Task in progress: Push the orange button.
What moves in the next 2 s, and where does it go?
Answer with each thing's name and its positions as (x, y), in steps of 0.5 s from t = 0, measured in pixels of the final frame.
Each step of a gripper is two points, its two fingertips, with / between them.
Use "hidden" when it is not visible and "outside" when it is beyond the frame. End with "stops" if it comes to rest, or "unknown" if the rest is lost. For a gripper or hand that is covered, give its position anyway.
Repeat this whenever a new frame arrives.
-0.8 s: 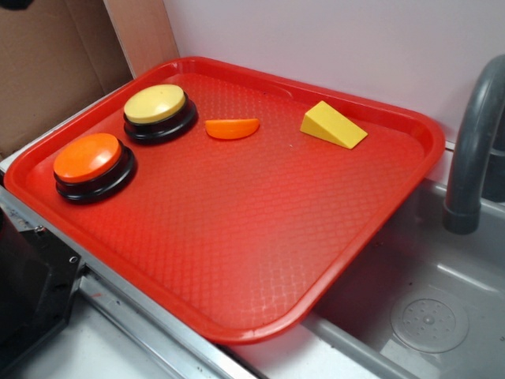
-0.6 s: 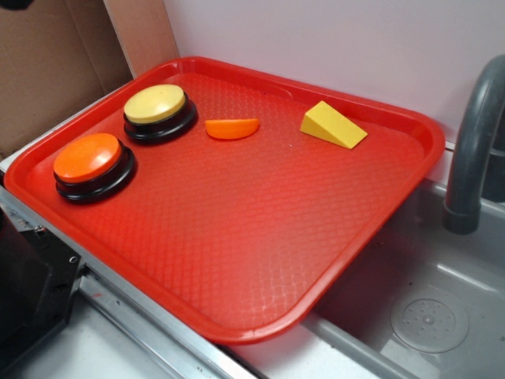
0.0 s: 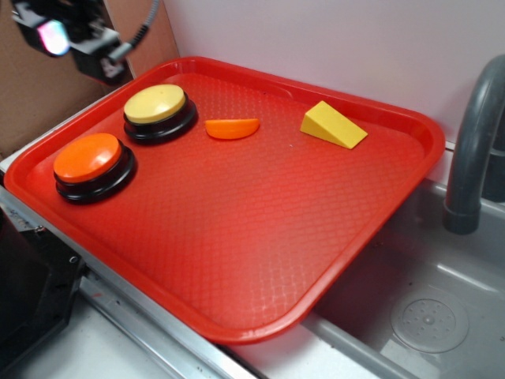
robot's right gripper: (59, 57)/(105, 78) (83, 124)/(130, 135) (62, 141)/(109, 149) (70, 141)/(118, 149) (33, 68)/(82, 75)

